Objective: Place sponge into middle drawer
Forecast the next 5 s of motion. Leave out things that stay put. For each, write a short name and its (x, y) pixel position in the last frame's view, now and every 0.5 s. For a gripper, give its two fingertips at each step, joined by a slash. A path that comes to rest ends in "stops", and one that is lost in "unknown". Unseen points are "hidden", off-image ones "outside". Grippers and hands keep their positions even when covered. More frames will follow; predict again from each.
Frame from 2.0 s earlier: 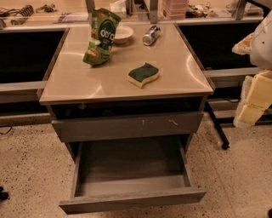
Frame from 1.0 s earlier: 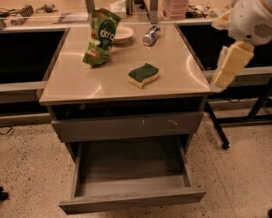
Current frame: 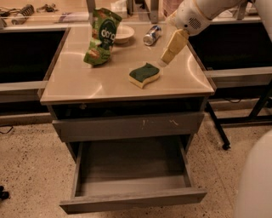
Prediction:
green and yellow sponge: (144, 75) (144, 75) (144, 75) (144, 75) (144, 75) (144, 75) (144, 75) (142, 76) (139, 72) (139, 74) (138, 75)
robot gripper: (162, 64)/(167, 21) (149, 67)/(156, 32) (147, 71)/(155, 36) (143, 77)/(151, 44) (140, 85)/(149, 51) (140, 88)/(148, 56) (140, 91)/(147, 60) (139, 90)/(145, 64) (137, 84)/(141, 67) (138, 85)/(141, 68) (136, 86)/(139, 69)

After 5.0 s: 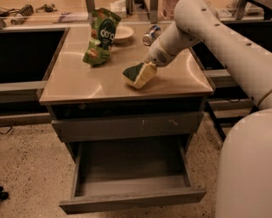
green and yellow sponge: (138, 75) (139, 81) (139, 97) (138, 102) (137, 117) (138, 148) (139, 171) (138, 174) (138, 172) (138, 169) (140, 166)
robot gripper: (136, 86)/(139, 69) (140, 95)/(142, 74) (140, 112)/(141, 85) (140, 118)/(140, 90) (140, 133)/(138, 105) (141, 164)/(139, 136) (142, 186)/(139, 160) (143, 187)/(138, 161) (143, 185)/(138, 160) (143, 181)/(138, 158) (143, 178)/(140, 155)

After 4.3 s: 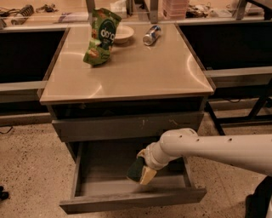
green and yellow sponge: (138, 169) (140, 167) (142, 165) (143, 163) stops
robot gripper: (143, 182)/(137, 159) (143, 179)/(140, 156) (144, 176)/(142, 153) (144, 173)/(144, 150) (144, 172)/(144, 149) (144, 173)/(145, 146) (145, 177)/(148, 140) (147, 177)/(150, 140) (156, 178)/(159, 139) (172, 167)/(175, 144) (189, 157)/(192, 149)

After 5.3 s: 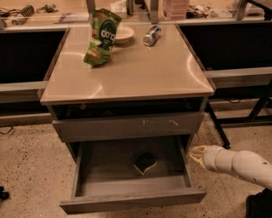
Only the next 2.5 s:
robot gripper: (189, 155)/(191, 150) (200, 153)/(201, 149) (212, 148)/(213, 145) (221, 144)/(221, 141) (219, 147)/(226, 138) (217, 150)/(230, 135)

